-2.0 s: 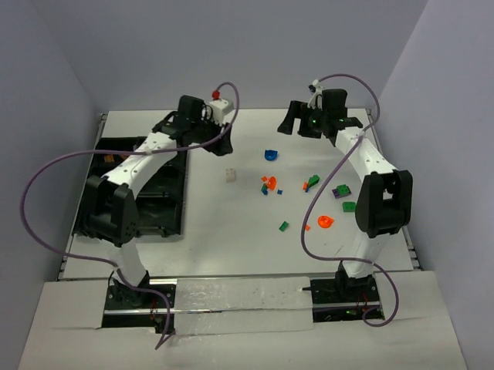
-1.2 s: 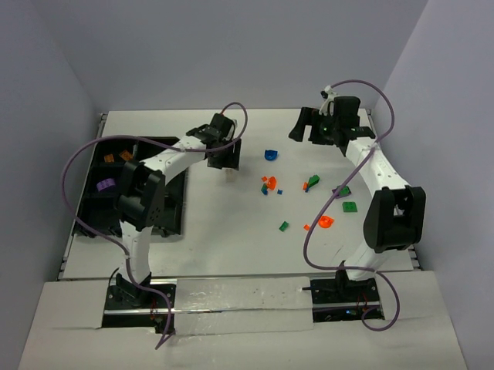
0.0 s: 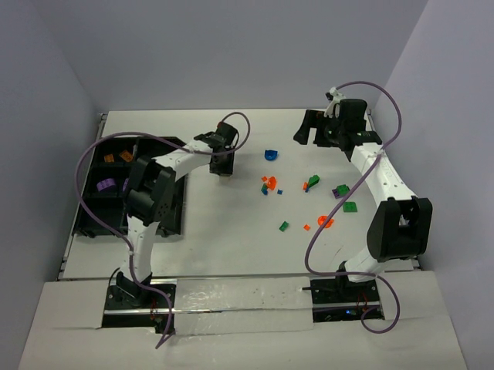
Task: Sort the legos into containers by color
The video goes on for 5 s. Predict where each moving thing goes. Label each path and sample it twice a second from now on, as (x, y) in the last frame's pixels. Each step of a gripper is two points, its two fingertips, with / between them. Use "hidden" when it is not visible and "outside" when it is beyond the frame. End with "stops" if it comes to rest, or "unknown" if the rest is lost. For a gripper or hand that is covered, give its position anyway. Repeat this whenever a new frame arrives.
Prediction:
white lego brick: (225, 175) (137, 153) (101, 203) (106, 214) (107, 218) (107, 219) (107, 219) (107, 219) (107, 219) (107, 219) hidden
purple lego plate: (341, 192) (341, 192) (341, 192) (341, 192) (341, 192) (341, 192) (341, 192) (341, 192) (325, 176) (288, 145) (257, 145)
green square lego brick: (343, 190) (343, 190) (343, 190) (343, 190) (343, 190) (343, 190) (343, 190) (343, 190) (328, 174) (292, 144) (262, 144)
robot's left gripper: (221, 174)/(229, 174) (136, 145)/(144, 147) (99, 200)/(107, 200) (100, 208)/(108, 208) (87, 189)/(103, 190) (141, 143)/(157, 151) (148, 141)/(164, 148) (149, 141)/(165, 148) (150, 142)/(166, 149) (175, 143)/(191, 156) (211, 142)/(222, 161)
robot's right gripper: (295, 137)/(317, 139) (290, 143)/(310, 143) (290, 146)/(310, 144) (291, 156)/(311, 154) (295, 160)/(316, 157) (327, 182)/(350, 180) (337, 190)/(352, 186) (337, 191)/(348, 188) (337, 189)/(345, 187) (271, 143)/(276, 142) (231, 141)/(233, 143)

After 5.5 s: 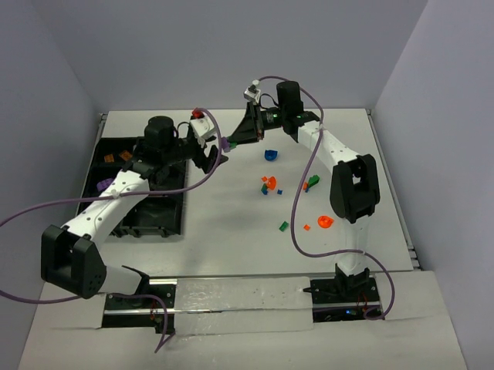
purple lego plate: (225, 144) (225, 144) (223, 146) (215, 151) hidden (118, 178) (115, 186) (117, 186) hidden hidden hidden
green square lego brick: (232, 144) (232, 144) (232, 144) (239, 143) (261, 142) (256, 145) (252, 145) (245, 134) (230, 119) (227, 117) (227, 114)
robot's left gripper: (217, 139)/(228, 157) (220, 137)/(229, 154) (226, 140)/(230, 148) (203, 149)/(208, 157) (120, 154)/(129, 157) (107, 171)/(116, 171) (105, 171)/(118, 170) (125, 143)/(142, 145) (208, 125)/(220, 133) (223, 112)/(236, 118) (227, 113)/(233, 116)
robot's right gripper: (228, 140)/(230, 143) (228, 141)/(229, 143) (228, 141)/(229, 144) (242, 135)/(244, 138) (258, 142)/(263, 143) (252, 145)/(256, 144) (249, 147)/(253, 145) (243, 130)/(248, 131) (227, 115)/(231, 118) (224, 114)/(228, 118) (224, 111)/(228, 114)

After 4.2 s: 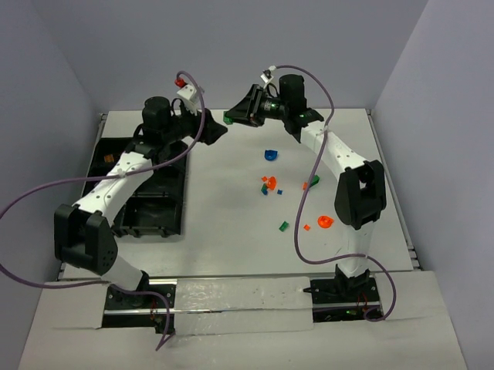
green square lego brick: (228, 119) (227, 116) (226, 113) (187, 113) (152, 139) (154, 144) (173, 162) stops
long green lego piece: (313, 181) (313, 181) (313, 181) (313, 181) (313, 181) (313, 181) (313, 181) (312, 181) (312, 181) (312, 180) (289, 167)
robot's left gripper: (214, 120)/(227, 128) (225, 112)/(238, 119) (227, 113)/(232, 115) (195, 115)/(199, 116) (149, 140)/(155, 140) (152, 146)/(157, 146) (151, 150)/(159, 150) (150, 150)/(160, 150) (150, 150)/(159, 149) (152, 146)/(163, 146) (171, 129)/(187, 133)
robot's right gripper: (225, 115)/(230, 119) (225, 114)/(229, 117) (224, 111)/(229, 114) (222, 114)/(234, 122) (262, 132)/(281, 129) (301, 160)/(320, 158) (307, 175)/(326, 172) (307, 183)/(324, 180) (311, 181)/(321, 178) (309, 181)/(318, 179) (293, 169)/(302, 168)

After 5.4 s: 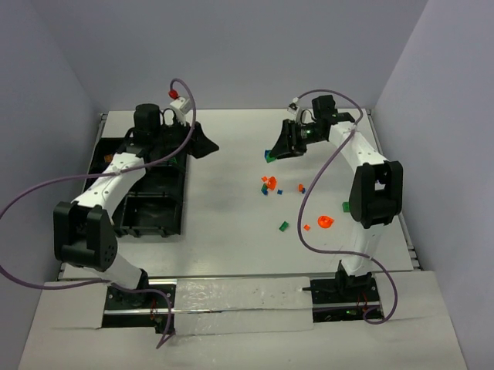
long green lego piece: (271, 156) (254, 154) (247, 156) (229, 149) (211, 143) (175, 142) (158, 151) (157, 153) (165, 155) stops
robot's left gripper: (205, 138)/(218, 147) (223, 139)/(235, 162) (236, 140)/(247, 164) (245, 148)/(250, 159) (243, 150)/(243, 150) (167, 127)/(167, 127) (160, 141)/(160, 141) (156, 145)/(157, 146) (154, 150)/(168, 155) (156, 131)/(171, 137) (155, 126)/(171, 131)
robot's right gripper: (270, 155)/(277, 157) (252, 151)/(255, 155) (246, 153)/(248, 157) (246, 152)/(247, 157) (248, 148)/(253, 157) (303, 156)/(321, 158) (333, 184)/(356, 182) (343, 203)/(366, 200) (354, 199)/(367, 184) (359, 204)/(358, 185) (352, 213)/(349, 195)

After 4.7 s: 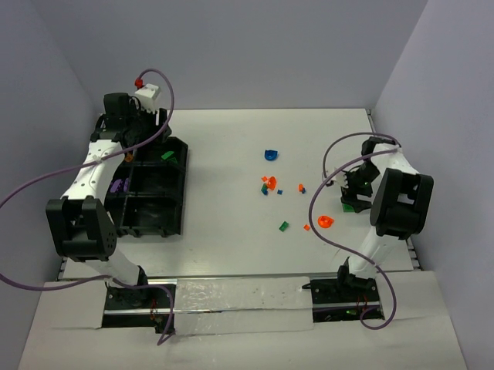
flat green lego plate: (350, 207) (350, 208) (341, 193) (285, 122) (263, 118) (241, 115) (234, 113) (228, 112) (163, 117) (157, 131) (153, 143)
robot's left gripper: (155, 126)/(171, 131) (155, 126)/(171, 131) (161, 125)/(176, 129) (188, 120)/(202, 125) (220, 114)/(234, 118) (229, 115)/(242, 119) (233, 114)/(243, 116) (239, 114)/(240, 114) (165, 124)/(168, 124) (153, 147)/(156, 147) (144, 144)/(157, 145)
robot's right gripper: (356, 212)/(353, 194) (350, 214)/(347, 198) (337, 198)/(336, 190) (277, 113)/(283, 111) (251, 110)/(256, 117) (237, 110)/(241, 117) (234, 110)/(238, 116) (233, 106)/(241, 118) (267, 117)/(284, 120) (282, 171)/(295, 162) (284, 191)/(294, 179)

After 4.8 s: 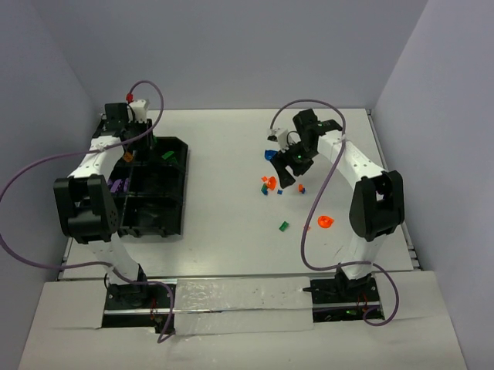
flat green lego plate: (153, 141) (152, 147) (151, 153) (151, 159) hidden hidden hidden hidden hidden hidden hidden
small green lego brick: (284, 226) (284, 226) (284, 226) (284, 226) (266, 202) (248, 179) (234, 169) (223, 166) (220, 167) (221, 166) (190, 153)
robot's left gripper: (147, 144)/(155, 145) (143, 144)/(157, 145) (150, 136)/(164, 139) (151, 139)/(164, 142) (151, 140)/(165, 144) (163, 140)/(175, 146) (204, 151)/(209, 167) (216, 159)/(215, 172) (218, 162)/(219, 170) (219, 165)/(219, 168) (188, 154)/(189, 156)
robot's right gripper: (282, 187)/(294, 175) (290, 213)/(295, 200) (291, 224)/(286, 211) (290, 229)/(283, 220) (289, 229)/(284, 223) (264, 200)/(262, 196) (235, 171)/(235, 167) (225, 172)/(225, 168) (223, 172)/(223, 168) (223, 171)/(223, 167) (233, 171)/(240, 150)

